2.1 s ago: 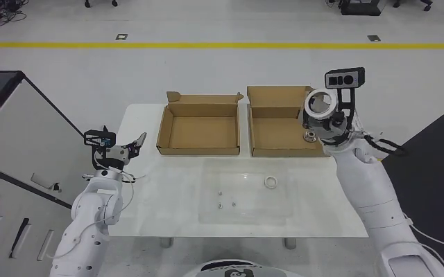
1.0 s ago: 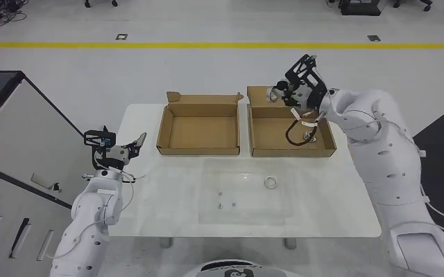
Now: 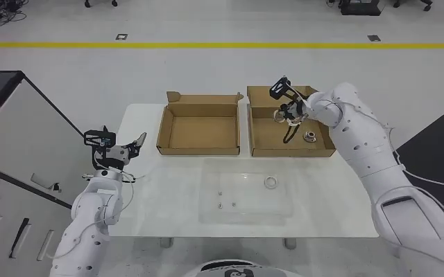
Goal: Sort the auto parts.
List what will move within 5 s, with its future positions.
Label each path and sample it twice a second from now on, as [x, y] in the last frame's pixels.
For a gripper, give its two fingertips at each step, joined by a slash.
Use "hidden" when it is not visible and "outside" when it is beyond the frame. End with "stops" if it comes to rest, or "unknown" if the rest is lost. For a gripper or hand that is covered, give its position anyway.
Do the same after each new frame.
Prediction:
silver metal ring: [280, 116] [280, 117] [291, 120] [292, 125] [289, 131] [287, 133] [287, 133] [287, 133] hidden [287, 133] [287, 133]
right gripper: [277, 120]/[283, 111] [278, 121]/[284, 112] [289, 125]/[294, 116] [289, 129]/[295, 121] [286, 135]/[293, 128] [282, 134]/[295, 127] [275, 129]/[298, 120] [270, 134]/[294, 117] [271, 155]/[288, 126] [269, 169]/[268, 135] [267, 178]/[253, 147]

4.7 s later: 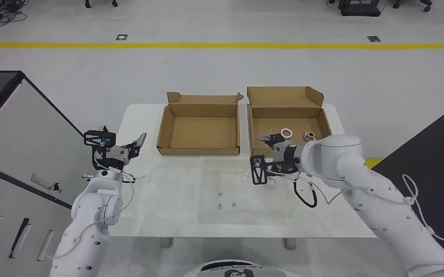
right gripper: [267, 172]/[256, 138] [267, 181]/[251, 153] [267, 190]/[245, 168] [267, 193]/[243, 174] [267, 193]/[243, 176] [266, 192]/[242, 177] [265, 189]/[243, 174] [264, 186]/[244, 170] [265, 185]/[247, 169] [265, 184]/[250, 168] [265, 182]/[253, 167]

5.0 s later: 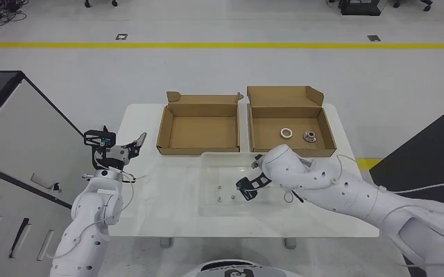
silver metal ring: hidden hidden hidden hidden hidden hidden [260, 194] [259, 193] [258, 192] [257, 189] [251, 187]
clear plastic tray: [245, 184] [245, 184] [245, 184] [244, 187] [242, 191] stops
small screw: [219, 199] [219, 199] [219, 199] [219, 202] [217, 206] stops
small screw: [233, 197] [233, 197] [233, 197] [232, 200] [231, 203] stops
right gripper: [265, 182]/[253, 167] [265, 183]/[252, 168] [264, 183]/[252, 169] [262, 188]/[248, 175] [261, 193]/[245, 179] [261, 195]/[244, 182] [261, 197]/[243, 185] [261, 197]/[243, 185] [260, 196]/[244, 183] [259, 194]/[250, 185] [255, 193]/[243, 183]

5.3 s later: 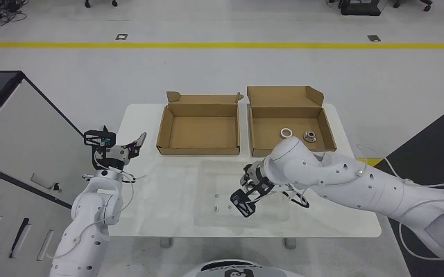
silver metal ring: [249, 185] [243, 177] [261, 160] [258, 158] [256, 155] [267, 135] [289, 128] [312, 121] [324, 119] [307, 125] [331, 107]
right gripper: [253, 190]/[243, 181] [246, 183]/[238, 172] [262, 161]/[262, 152] [263, 162]/[257, 149] [263, 160]/[256, 145] [268, 143]/[268, 125] [291, 135]/[286, 118] [313, 128]/[305, 111] [324, 125]/[315, 108] [303, 132]/[304, 113] [330, 115]/[321, 97]

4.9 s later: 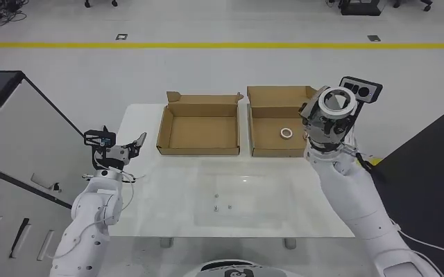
silver metal ring: [337, 102] [305, 123] [298, 127] [304, 120] [310, 114] [301, 107] [290, 103] [274, 109] [272, 120] [272, 124] [270, 126]
right gripper: [337, 111]/[325, 93] [300, 131]/[306, 111] [292, 134]/[300, 114] [296, 127]/[306, 109] [299, 120]/[312, 104] [297, 113]/[303, 99] [291, 107]/[293, 96] [274, 114]/[277, 104] [270, 124]/[274, 115] [271, 129]/[275, 120] [268, 130]/[273, 121]

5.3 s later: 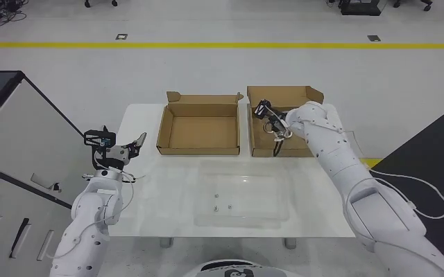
left gripper: [105, 126]/[145, 133] [105, 126]/[145, 133] [105, 126]/[145, 133] [105, 126]/[145, 133] [105, 126]/[145, 133] [105, 126]/[145, 133] [105, 126]/[145, 133] [105, 126]/[145, 133] [111, 123]/[152, 133] [128, 115]/[168, 134] [178, 134]/[207, 162]
right gripper: [267, 132]/[272, 123] [266, 133]/[272, 125] [264, 133]/[273, 123] [260, 131]/[276, 119] [258, 129]/[279, 110] [271, 135]/[288, 105] [292, 145]/[306, 111] [306, 155]/[316, 120] stops

